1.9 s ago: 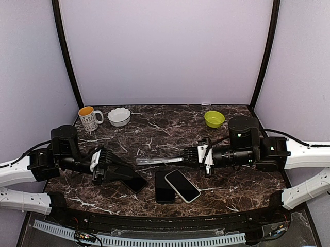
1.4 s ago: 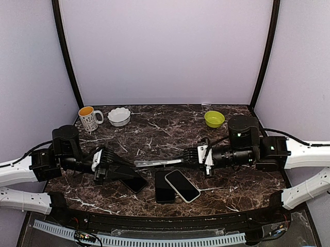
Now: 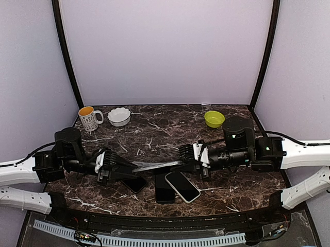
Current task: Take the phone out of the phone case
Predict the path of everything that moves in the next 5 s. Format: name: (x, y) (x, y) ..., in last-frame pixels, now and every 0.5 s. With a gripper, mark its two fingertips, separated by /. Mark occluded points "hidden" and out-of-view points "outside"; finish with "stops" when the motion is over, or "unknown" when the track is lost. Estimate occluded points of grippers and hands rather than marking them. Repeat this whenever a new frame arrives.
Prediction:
black phone with silver edge: (157, 168) (150, 163) (147, 159) (147, 156) (149, 158) (150, 162) (151, 166) (153, 171) (150, 178) (153, 173) (155, 170)
clear phone case with white ring: (157, 165) (150, 160) (147, 157) (147, 154) (149, 157) (150, 161) (151, 165) (153, 170) (150, 177) (153, 172) (155, 169)
robot's left gripper: (138, 166)/(137, 176) (136, 168)/(136, 175) (132, 164)/(132, 171) (130, 163)/(130, 170) (130, 165)/(130, 172) (130, 168)/(130, 175) (130, 172)/(130, 179) (130, 174)/(130, 181) (131, 171)/(129, 182) (125, 168)/(125, 178) (125, 175)/(124, 183)
robot's right gripper: (171, 170)/(171, 166) (165, 166)/(165, 163) (160, 162)/(160, 158) (163, 161)/(164, 158) (164, 163)/(164, 159) (164, 166)/(165, 162) (166, 170)/(166, 167) (167, 175)/(167, 172) (162, 182)/(161, 179) (165, 178)/(165, 175) (167, 174)/(167, 171)

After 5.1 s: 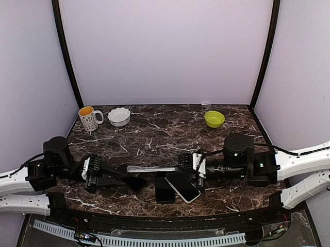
black phone with silver edge: (154, 170) (154, 173) (154, 174) (154, 173) (153, 172) (149, 173) (147, 173) (147, 172) (153, 175) (163, 175) (169, 175)
clear phone case with white ring: (154, 169) (154, 172) (154, 173) (154, 172) (153, 170) (149, 170) (147, 170) (147, 168) (153, 171) (163, 171) (169, 171)
robot's left gripper: (126, 176)/(125, 184) (126, 176)/(125, 184) (124, 174)/(123, 183) (124, 174)/(123, 183) (128, 176)/(127, 184) (130, 176)/(129, 186) (132, 175)/(132, 181) (136, 172)/(136, 176) (144, 174)/(144, 177) (156, 171)/(156, 174) (159, 172)/(158, 176)
robot's right gripper: (167, 175)/(167, 171) (167, 177)/(167, 174) (167, 177)/(167, 174) (167, 174)/(167, 170) (166, 176)/(166, 173) (162, 178)/(162, 175) (159, 177)/(159, 174) (161, 179)/(162, 163) (181, 174)/(190, 147) (167, 170)/(178, 148) (163, 174)/(172, 156)

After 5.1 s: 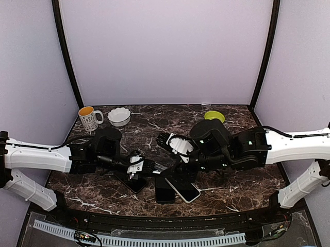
black phone with silver edge: (169, 175) (169, 175) (170, 176) (169, 176) (169, 177) (169, 176) (169, 175) (169, 175) (169, 177) (167, 177) (157, 174)
clear phone case with white ring: (169, 171) (169, 171) (170, 173) (170, 173) (170, 174) (170, 173) (170, 172) (170, 172) (175, 175) (182, 176) (190, 155)
robot's left gripper: (159, 172)/(158, 176) (158, 173)/(158, 177) (158, 174)/(157, 177) (158, 173)/(157, 177) (157, 174)/(156, 178) (157, 173)/(156, 176) (156, 171)/(156, 174) (156, 170)/(155, 174) (155, 170)/(155, 173) (154, 171)/(154, 175) (144, 164)/(143, 168)
robot's right gripper: (162, 174)/(171, 156) (159, 174)/(167, 158) (157, 163)/(165, 148) (154, 169)/(161, 155) (154, 169)/(159, 160) (155, 169)/(158, 161) (155, 169)/(158, 163) (156, 169)/(159, 164) (160, 172)/(163, 167) (170, 173)/(171, 171) (191, 138)/(192, 137)

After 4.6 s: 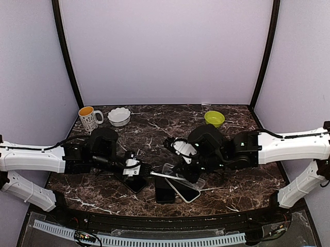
black phone with silver edge: (167, 177) (154, 173) (157, 172) (165, 172) (171, 171) (172, 172) (175, 167) (210, 139) (220, 149) (213, 148) (212, 151)
clear phone case with white ring: (184, 177) (193, 147) (192, 140) (190, 139) stops
robot's left gripper: (153, 170)/(152, 174) (141, 167)/(140, 171) (138, 175)/(138, 178) (146, 174)/(146, 177) (159, 170)/(158, 172) (162, 169)/(161, 172) (164, 161)/(159, 177) (143, 144)/(149, 167) (111, 132)/(127, 146) (107, 132)/(124, 146) (105, 131)/(122, 145)
robot's right gripper: (174, 169)/(175, 167) (192, 132)/(194, 132) (193, 120)/(200, 123) (208, 115)/(217, 115) (202, 173)/(203, 158) (188, 182)/(189, 173) (187, 174)/(187, 172) (217, 146)/(218, 146) (225, 154)/(226, 155) (218, 152)/(220, 153) (219, 143)/(231, 146)

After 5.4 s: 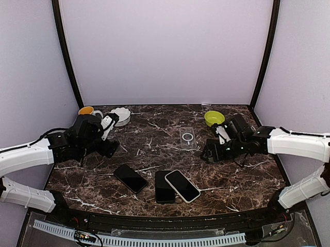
phone in white case: (183, 186) (183, 186) (183, 186) (182, 182) (179, 172) (177, 161) (177, 141) (176, 133) (170, 134) (166, 138) (164, 139)
robot's left gripper: (100, 128)/(117, 142) (93, 124)/(112, 138) (92, 124)/(111, 137) (92, 124)/(111, 138) (93, 125)/(111, 138) (95, 126)/(114, 139) (99, 124)/(117, 130) (118, 127)/(128, 127) (137, 126)/(141, 124) (148, 131)/(150, 129) (150, 130)/(150, 129)
robot's right gripper: (201, 157)/(219, 154) (181, 191)/(197, 179) (180, 197)/(196, 183) (180, 197)/(193, 184) (180, 194)/(194, 182) (178, 180)/(192, 167) (172, 154)/(189, 144) (176, 151)/(191, 139) (166, 151)/(178, 137) (163, 156)/(173, 141) (161, 159)/(171, 142)

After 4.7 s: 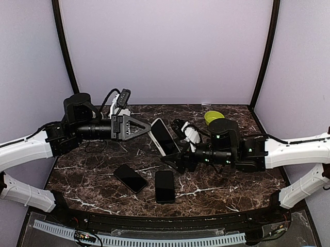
phone in white case: (164, 139) (164, 139) (165, 139) (166, 140) (167, 142) (169, 147) (169, 158) (165, 158) (162, 158) (161, 157) (161, 155)
robot's left gripper: (149, 130)/(150, 128) (150, 130)/(151, 129) (150, 130)/(151, 129) (150, 132)/(150, 131) (149, 135)/(148, 135) (135, 132)/(135, 133) (137, 136)/(138, 138) (148, 142)/(148, 141) (147, 146)/(148, 147) (146, 150)/(146, 151) (146, 151)/(146, 151)
robot's right gripper: (162, 159)/(172, 142) (161, 159)/(171, 142) (161, 159)/(171, 142) (165, 161)/(174, 141) (168, 163)/(175, 143) (172, 165)/(179, 142) (174, 175)/(178, 150) (170, 173)/(172, 148) (168, 168)/(170, 144) (167, 166)/(169, 142) (166, 163)/(168, 140)

